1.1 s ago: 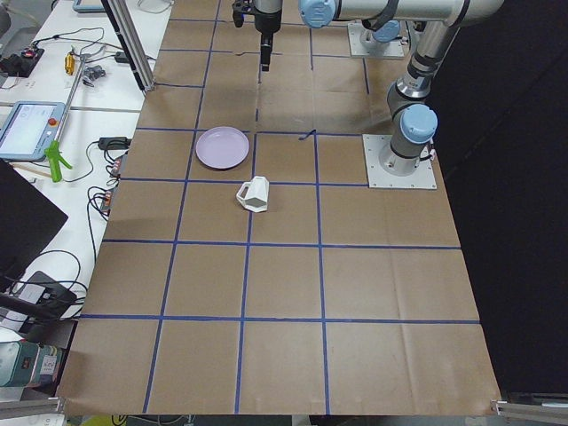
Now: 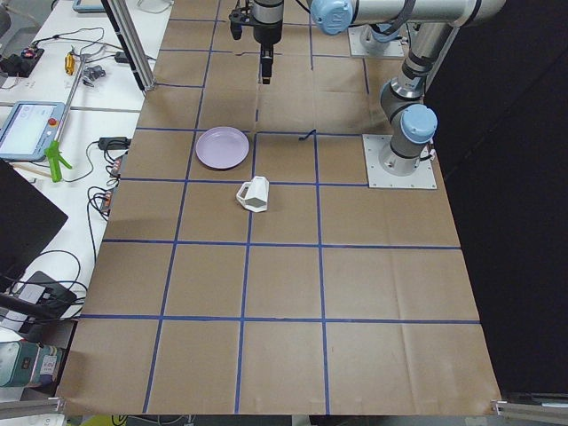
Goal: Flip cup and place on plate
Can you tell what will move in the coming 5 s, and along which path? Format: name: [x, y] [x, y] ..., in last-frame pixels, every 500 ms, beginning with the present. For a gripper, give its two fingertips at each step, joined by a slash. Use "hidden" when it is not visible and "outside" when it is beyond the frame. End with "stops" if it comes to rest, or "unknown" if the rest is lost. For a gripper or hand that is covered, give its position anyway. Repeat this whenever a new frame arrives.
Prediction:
white faceted cup: [254, 194] [254, 194] [254, 194] [254, 194] [254, 194] [254, 194] [254, 194] [254, 194] [254, 194] [251, 187] [246, 172]
black robot gripper: [266, 83]/[266, 75] [277, 119]/[277, 109] [288, 160]/[289, 149] [276, 201]/[278, 190] [267, 201]/[268, 199] [258, 201]/[259, 208] [255, 198]/[255, 209] [253, 193]/[253, 205] [252, 191]/[252, 200] [249, 187]/[249, 189] [243, 174]/[244, 171]

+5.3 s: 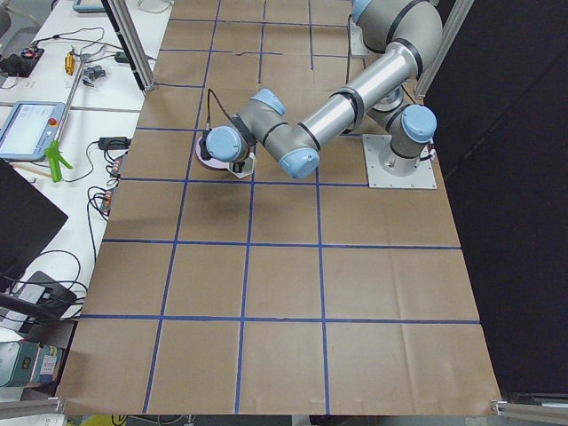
white faceted cup: [242, 162] [230, 150] [218, 137] [215, 133] [220, 136] [223, 137] stops
black robot gripper: [240, 166]/[240, 160] [229, 150]/[230, 145] [219, 135]/[220, 130] [216, 128]/[217, 125] [221, 131]/[221, 127] [223, 132]/[224, 127] [222, 133]/[224, 123] [232, 109]/[233, 100] [242, 85]/[243, 77] [250, 73]/[251, 65] [257, 65]/[258, 57]

